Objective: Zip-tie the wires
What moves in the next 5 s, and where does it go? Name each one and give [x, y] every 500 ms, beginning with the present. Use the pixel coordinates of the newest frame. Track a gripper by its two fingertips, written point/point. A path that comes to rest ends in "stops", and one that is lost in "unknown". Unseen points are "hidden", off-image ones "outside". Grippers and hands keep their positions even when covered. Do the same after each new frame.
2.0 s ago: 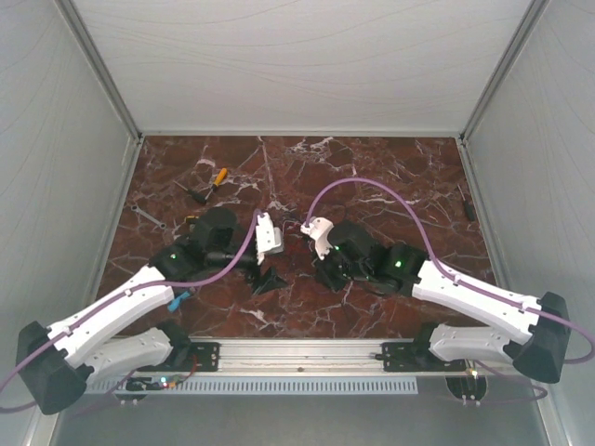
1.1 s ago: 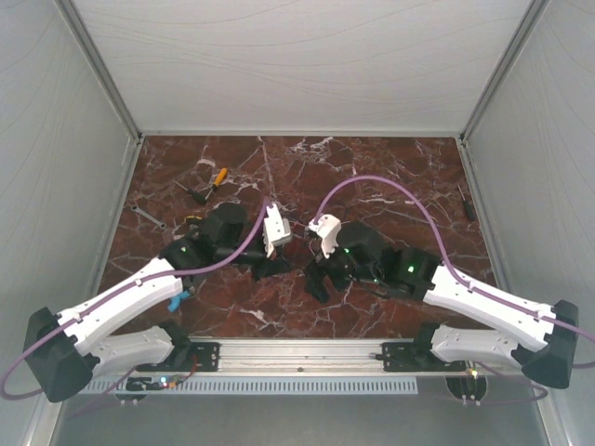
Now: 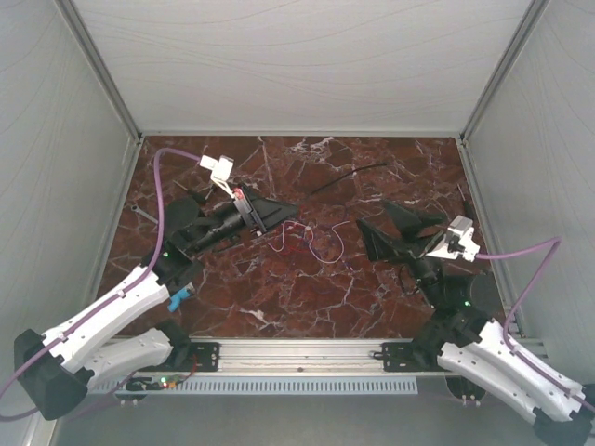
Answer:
black zip tie: [342, 177] [344, 182] [343, 184] [342, 185] [337, 171] [337, 166] [337, 171] [331, 184] [320, 202] [313, 219] [309, 234]
robot's left gripper: [298, 207]/[298, 207] [300, 209]/[300, 209] [299, 212]/[299, 212] [298, 211]/[298, 211] [285, 214]/[297, 225] [232, 223]/[260, 244] [242, 241]/[265, 269] [259, 256]/[273, 288] [263, 261]/[274, 293] stops
robot's right gripper: [358, 217]/[380, 199] [362, 189]/[381, 170] [365, 176]/[372, 167] [364, 171]/[366, 169] [349, 141]/[351, 139] [341, 135]/[342, 133] [337, 137]/[338, 136] [324, 154]/[324, 153] [312, 173]/[313, 172] [306, 198]/[307, 197] [302, 210]/[302, 209]

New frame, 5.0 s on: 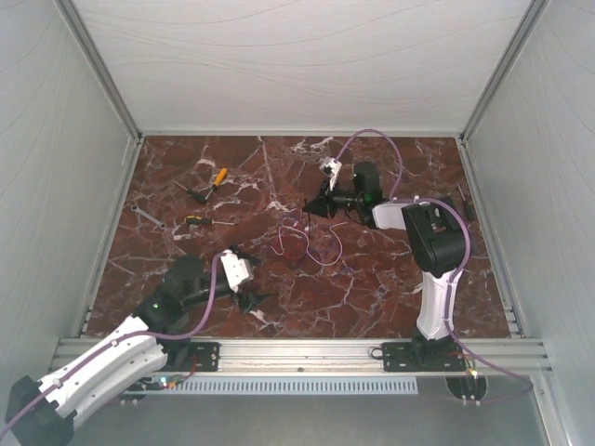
black zip tie: [309, 234] [309, 237] [310, 239] [308, 243] [307, 249] [307, 253] [314, 229] [320, 205] [315, 221] [308, 241] [308, 254]
robot's left gripper: [263, 262]/[274, 293] [277, 271]/[286, 299] [281, 272]/[298, 291] [297, 271]/[305, 279] [288, 262]/[294, 266] [283, 257]/[297, 271] [280, 252]/[300, 271] [278, 277]/[290, 288] [285, 289]/[293, 296] [280, 279]/[289, 284] [282, 274]/[291, 280]
robot's right gripper: [302, 210]/[303, 209] [300, 216]/[301, 215] [302, 207]/[303, 206] [299, 211]/[299, 209] [299, 222]/[300, 221] [301, 228]/[301, 228] [305, 201]/[305, 200] [313, 174]/[314, 172] [307, 179]/[308, 177] [299, 214]/[300, 212] [301, 230]/[301, 229]

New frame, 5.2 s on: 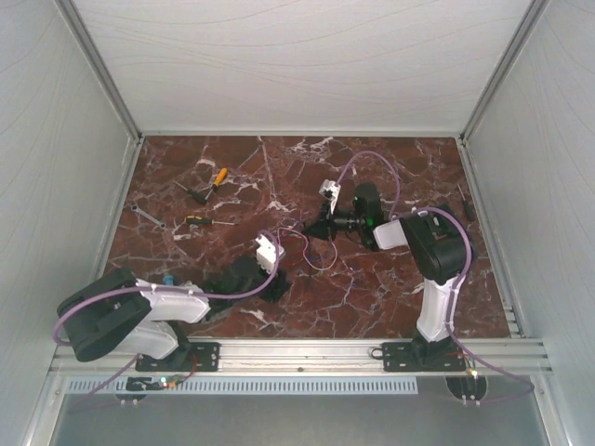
black zip tie: [309, 258] [310, 268] [310, 271] [310, 271] [310, 269] [310, 266] [308, 265] [308, 260] [309, 252] stops
robot's left gripper: [280, 276]/[291, 285] [286, 284]/[294, 302] [295, 287]/[298, 306] [308, 289]/[310, 302] [316, 288]/[317, 294] [317, 286]/[317, 287] [311, 285]/[311, 286] [300, 282]/[300, 283] [312, 265]/[312, 266] stops

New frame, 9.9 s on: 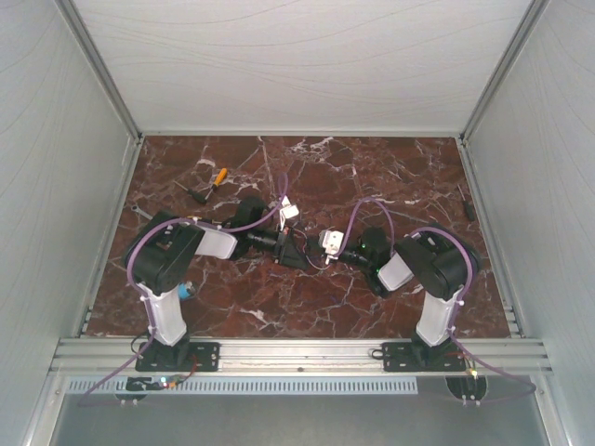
robot's left gripper: [308, 267]/[308, 267] [308, 267]/[308, 267] [307, 266]/[307, 267] [306, 266]/[306, 266] [304, 264]/[304, 264] [305, 261]/[305, 261] [303, 261]/[304, 261] [302, 258]/[303, 259] [298, 258]/[302, 259] [294, 249]/[301, 254] [301, 237]/[306, 239]

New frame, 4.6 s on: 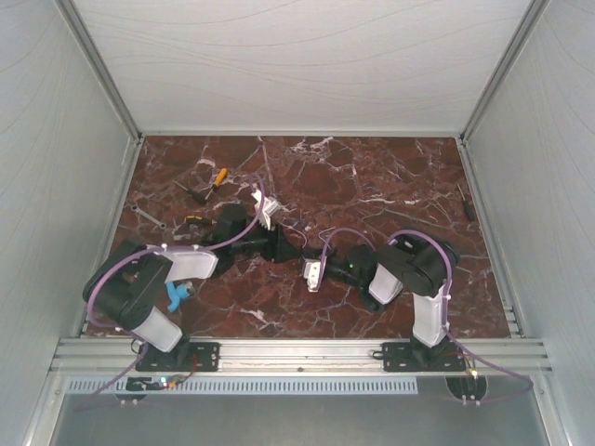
robot's left gripper: [294, 248]/[301, 253] [302, 237]/[307, 239] [304, 242]/[308, 244] [308, 245]/[308, 245] [310, 242]/[310, 243] [308, 244]/[308, 244] [303, 239]/[303, 239] [301, 237]/[302, 237] stops
robot's right gripper: [301, 251]/[302, 249] [302, 251]/[302, 249] [302, 250]/[302, 248] [302, 249]/[302, 247] [304, 254]/[311, 233] [320, 224]/[341, 206] [304, 241]/[315, 237] [298, 250]/[306, 248] [293, 244]/[301, 243] [294, 243]/[299, 242] [294, 242]/[296, 242]

